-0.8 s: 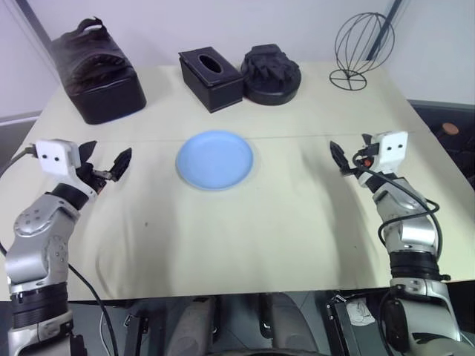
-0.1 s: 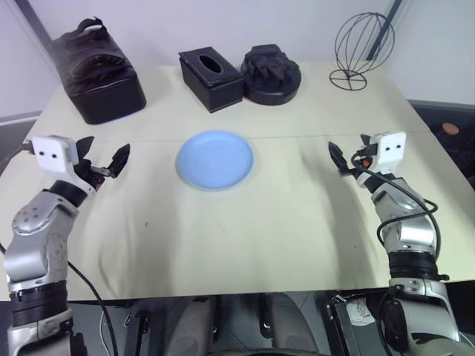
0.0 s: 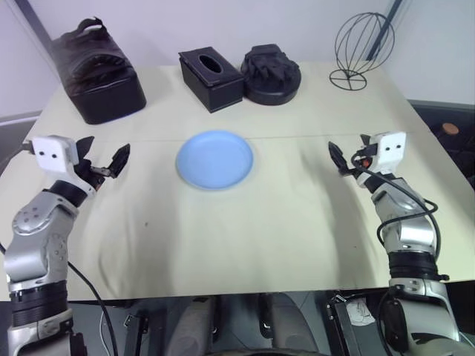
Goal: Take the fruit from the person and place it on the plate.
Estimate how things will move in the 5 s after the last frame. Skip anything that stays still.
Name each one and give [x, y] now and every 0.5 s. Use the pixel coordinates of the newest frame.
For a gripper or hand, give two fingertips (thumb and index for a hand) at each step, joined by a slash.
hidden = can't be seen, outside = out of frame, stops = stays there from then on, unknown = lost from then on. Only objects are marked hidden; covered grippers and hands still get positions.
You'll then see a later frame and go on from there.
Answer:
green apple: hidden hidden hidden hidden [253, 99] [165, 111] [170, 108] [176, 109] [187, 121] [199, 133] [210, 141]
left gripper: [94, 136]/[129, 144] [95, 134]/[130, 141] [95, 133]/[131, 141] [95, 133]/[131, 141] [95, 134]/[131, 142] [96, 136]/[132, 145] [121, 119]/[154, 135] [155, 104]/[182, 125] [173, 114]/[195, 135] [192, 124]/[208, 146] [201, 123]/[219, 145]
right gripper: [329, 142]/[361, 134] [329, 142]/[360, 134] [328, 142]/[360, 134] [328, 142]/[359, 134] [328, 142]/[359, 134] [309, 155]/[333, 144] [293, 165]/[312, 151] [289, 166]/[308, 152] [288, 167]/[308, 153] [287, 167]/[308, 154] [288, 170]/[310, 158]
human hand: outside outside outside outside [235, 89]/[255, 105] [153, 96]/[172, 118] [157, 92]/[177, 116] [182, 93]/[202, 116] [288, 108]/[302, 125] [394, 122]/[403, 133] outside

